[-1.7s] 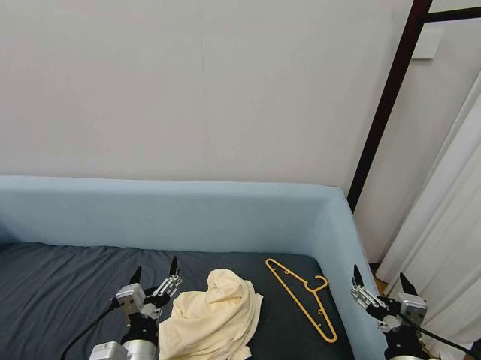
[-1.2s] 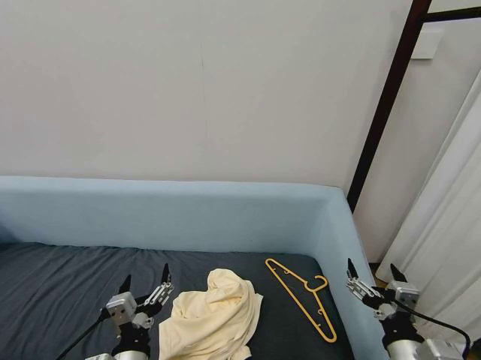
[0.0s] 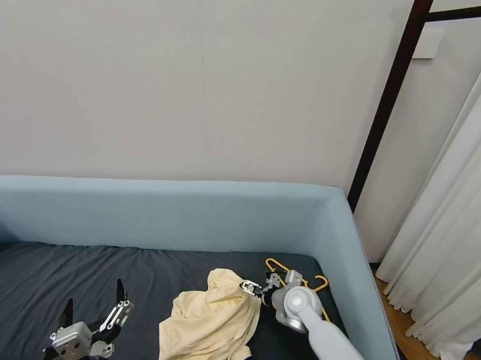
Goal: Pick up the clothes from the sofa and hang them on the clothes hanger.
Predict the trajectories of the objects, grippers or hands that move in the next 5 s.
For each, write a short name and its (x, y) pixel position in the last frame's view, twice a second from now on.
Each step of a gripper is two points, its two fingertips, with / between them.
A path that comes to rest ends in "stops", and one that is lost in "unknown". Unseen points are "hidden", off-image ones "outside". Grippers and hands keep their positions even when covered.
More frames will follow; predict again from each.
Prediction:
pale yellow shirt: (213, 320) (213, 320) (213, 319) (215, 316) (239, 278) (272, 205) (234, 277) (225, 300) (228, 302) stops
robot's left gripper: (72, 302)/(116, 282) (73, 304)/(117, 285) (72, 306)/(117, 286) (70, 305)/(115, 284) (60, 302)/(107, 280) (54, 296)/(101, 273) (40, 298)/(88, 275) (5, 307)/(58, 281) (17, 306)/(68, 281) (20, 307)/(69, 283) (45, 304)/(89, 288)
robot's right gripper: (261, 297)/(242, 285) (259, 301)/(242, 291) (253, 298)/(247, 295) (254, 273)/(254, 273) (262, 178)/(262, 178) (291, 42)/(290, 42) (220, 180)/(220, 180) (204, 278)/(204, 278) (197, 326)/(187, 331) (212, 298)/(189, 310) (271, 250)/(253, 259)

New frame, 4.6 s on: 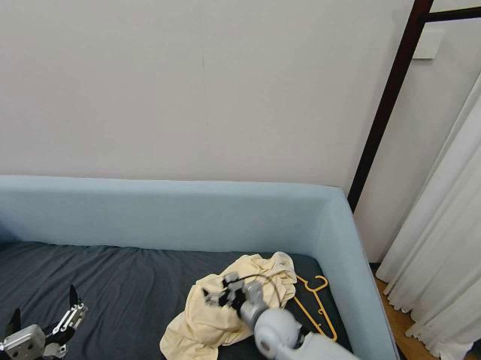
pale yellow shirt: (229, 302) (229, 302) (229, 302) (229, 302) (231, 290) (236, 260) (242, 255) (244, 274) (245, 293) (246, 304) (246, 304)
robot's left gripper: (19, 312)/(69, 289) (47, 305)/(91, 289) (41, 309)/(87, 291) (35, 311)/(83, 292) (34, 311)/(81, 290) (35, 300)/(83, 281) (30, 300)/(78, 280) (22, 301)/(72, 281) (23, 307)/(71, 288) (24, 305)/(73, 286) (11, 306)/(63, 286)
robot's right gripper: (228, 278)/(205, 288) (281, 255)/(264, 264) (292, 264)/(276, 274) (287, 271)/(281, 275) (281, 256)/(281, 256) (285, 160)/(285, 160) (269, 201)/(268, 201) (273, 332)/(273, 332) (271, 346)/(266, 355) (258, 322)/(254, 351) (242, 299)/(243, 328)

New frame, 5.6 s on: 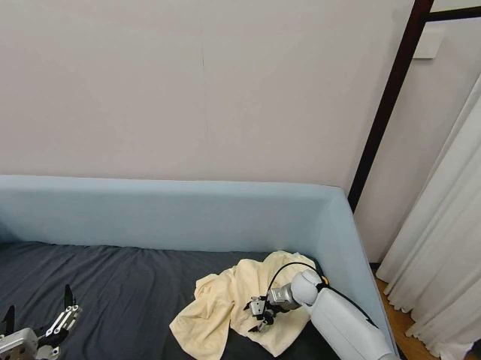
pale yellow shirt: (246, 304) (246, 304) (241, 298) (237, 292) (237, 261) (237, 230) (235, 159) (240, 132) (238, 206) (237, 221) (234, 221)
robot's left gripper: (13, 309)/(64, 288) (20, 306)/(69, 286) (22, 309)/(70, 289) (67, 304)/(107, 290) (114, 301)/(146, 299) (105, 289)/(139, 286) (91, 286)/(127, 280) (89, 289)/(125, 283) (118, 309)/(150, 309) (155, 293)/(182, 299) (175, 277)/(198, 289)
robot's right gripper: (247, 310)/(250, 329) (252, 313)/(253, 317) (251, 305)/(251, 305) (246, 226)/(246, 227) (270, 194)/(270, 194) (272, 84)/(272, 84) outside outside (250, 116)/(250, 116) (239, 107)/(239, 107) (226, 109)/(226, 109)

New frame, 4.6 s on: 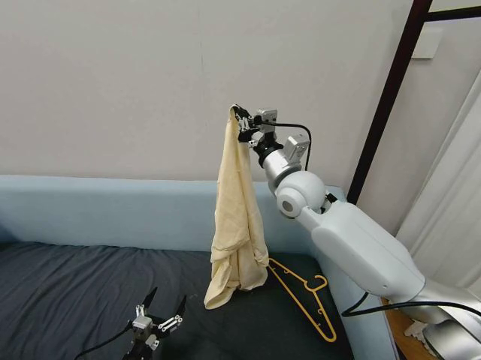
pale yellow shirt: (237, 220) (233, 221) (229, 221) (226, 222) (226, 222) (226, 223) (225, 219) (209, 214) (204, 214) (228, 234) (228, 265)
robot's left gripper: (158, 288)/(184, 296) (177, 276)/(200, 287) (189, 268)/(212, 274) (199, 270)/(222, 275) (198, 269)/(213, 270) (200, 269)/(202, 269) (189, 261)/(189, 261) (107, 178)/(107, 178) (69, 142)/(69, 142) (68, 126)/(69, 126) (125, 205)/(125, 205)
robot's right gripper: (235, 107)/(234, 107) (225, 107)/(225, 107) (227, 109)/(227, 109) (222, 109)/(222, 109) (226, 110)/(225, 110) (228, 111)/(228, 111) (234, 108)/(234, 108) (288, 105)/(288, 105) (300, 57)/(300, 57) (327, 49)/(327, 49) (292, 156)/(291, 156)

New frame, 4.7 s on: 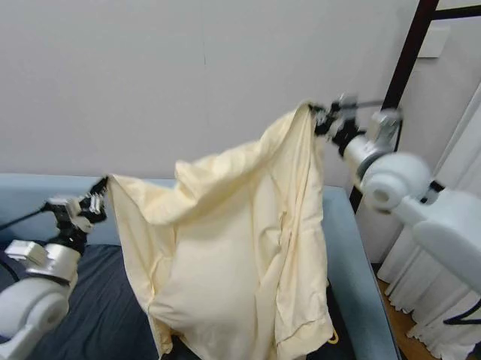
pale yellow shirt: (233, 247) (225, 276) (225, 291) (224, 301) (222, 308) (225, 275) (220, 220) (209, 229) (209, 300) (207, 311) (202, 313)
robot's left gripper: (108, 184)/(108, 184) (128, 196)/(129, 196) (125, 201)/(125, 201) (139, 221)/(139, 221) (143, 267)/(143, 267) (134, 225)/(134, 225) (67, 117)/(67, 117) (66, 149)/(66, 149) (120, 240)/(120, 240) (114, 245)/(114, 245) (107, 239)/(107, 239)
robot's right gripper: (307, 117)/(307, 117) (292, 151)/(292, 151) (294, 184)/(294, 184) (287, 186)/(287, 186) (302, 220)/(302, 220) (313, 196)/(313, 196) (352, 79)/(352, 79) (331, 138)/(331, 138) (287, 236)/(287, 236) (270, 258)/(264, 259) (309, 272)/(291, 277)

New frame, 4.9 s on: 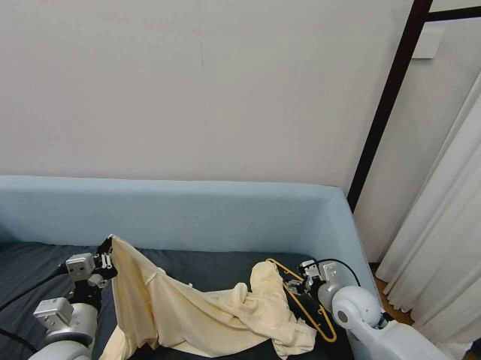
pale yellow shirt: (203, 314) (199, 306) (199, 305) (198, 303) (198, 303) (197, 302) (196, 302) (196, 301) (195, 299) (197, 300) (200, 301)
orange plastic clothes hanger: (304, 298) (304, 298) (304, 298) (304, 298) (306, 299) (289, 288) (266, 273) (244, 259) (218, 270) (204, 273) (204, 269)
robot's left gripper: (108, 240)/(108, 240) (106, 230)/(106, 230) (108, 226)/(108, 226) (105, 225)/(105, 225) (106, 224)/(106, 224) (109, 223)/(109, 223) (111, 221)/(111, 221) (110, 222)/(111, 222) (111, 216)/(112, 216) (116, 219)/(116, 218) (122, 223)/(122, 223)
robot's right gripper: (303, 275)/(286, 279) (323, 281)/(302, 287) (329, 295)/(308, 301) (325, 300)/(313, 303) (321, 300)/(320, 300) (317, 272)/(316, 272) (325, 229)/(324, 229) (284, 254)/(283, 255) (249, 287)/(248, 288) (247, 267)/(246, 268) (236, 268)/(235, 269)

